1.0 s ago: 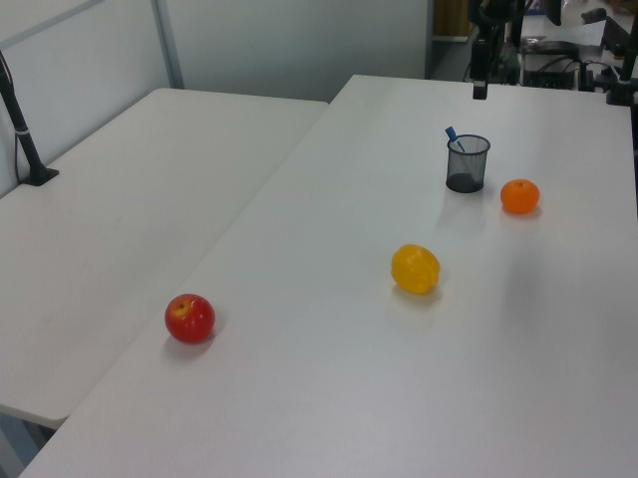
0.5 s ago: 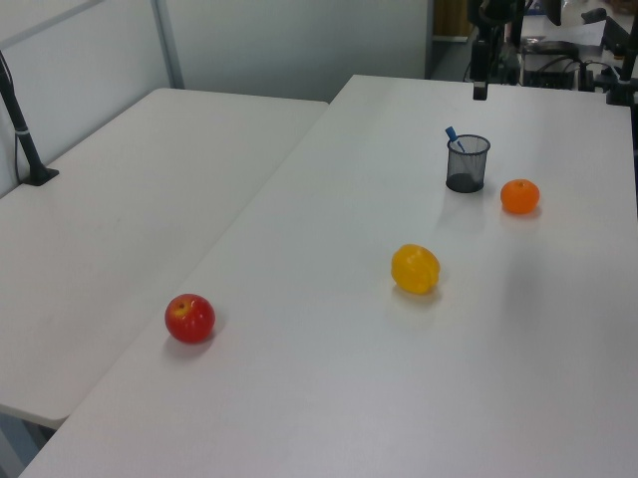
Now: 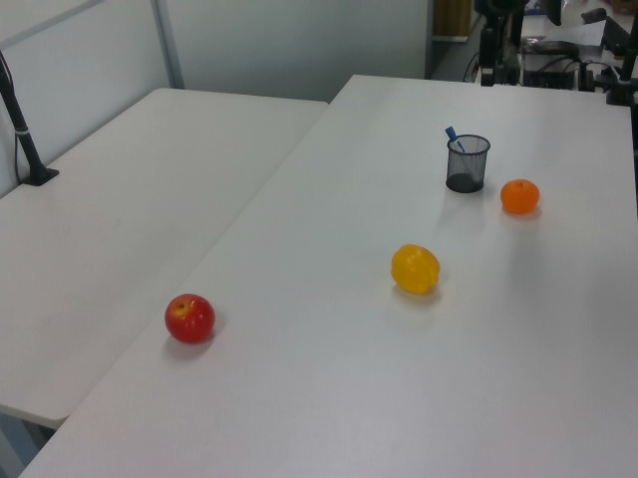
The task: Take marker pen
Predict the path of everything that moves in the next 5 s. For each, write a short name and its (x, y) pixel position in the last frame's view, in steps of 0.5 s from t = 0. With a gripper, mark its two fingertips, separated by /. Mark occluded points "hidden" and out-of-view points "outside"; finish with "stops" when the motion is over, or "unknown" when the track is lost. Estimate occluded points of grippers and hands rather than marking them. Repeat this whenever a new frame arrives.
blue and white marker pen: (463, 155) (463, 155) (463, 155) (463, 155) (463, 155) (463, 155) (462, 156) (458, 144) (455, 115) (456, 115) (461, 148)
gripper: (494, 64)/(486, 84) (490, 62)/(480, 81) (483, 75)/(470, 94) (475, 93)/(463, 109) (458, 111)/(445, 125) (454, 129)/(445, 138) (450, 136)/(447, 140) (445, 125)/(442, 128) (443, 91)/(440, 93) (444, 86)/(441, 88) (442, 124)/(439, 128)

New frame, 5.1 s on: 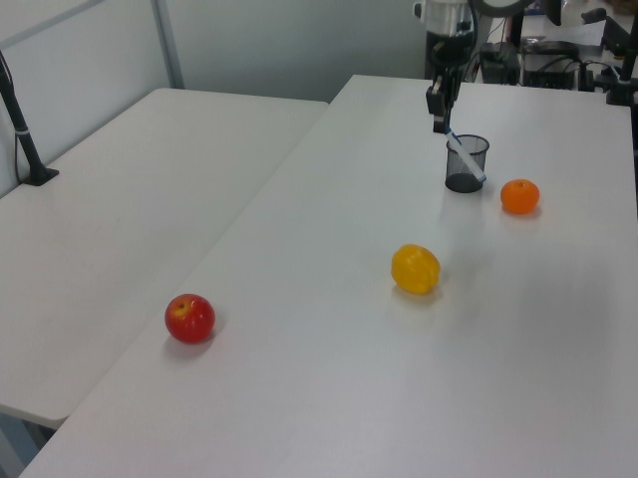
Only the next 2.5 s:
blue and white marker pen: (462, 151) (466, 194) (461, 215) (447, 244) stops
gripper: (442, 128)/(439, 132) (444, 173)/(442, 177) (439, 192)/(437, 196) (441, 178)/(432, 197) (444, 131)/(434, 154) (487, 75)/(478, 96)

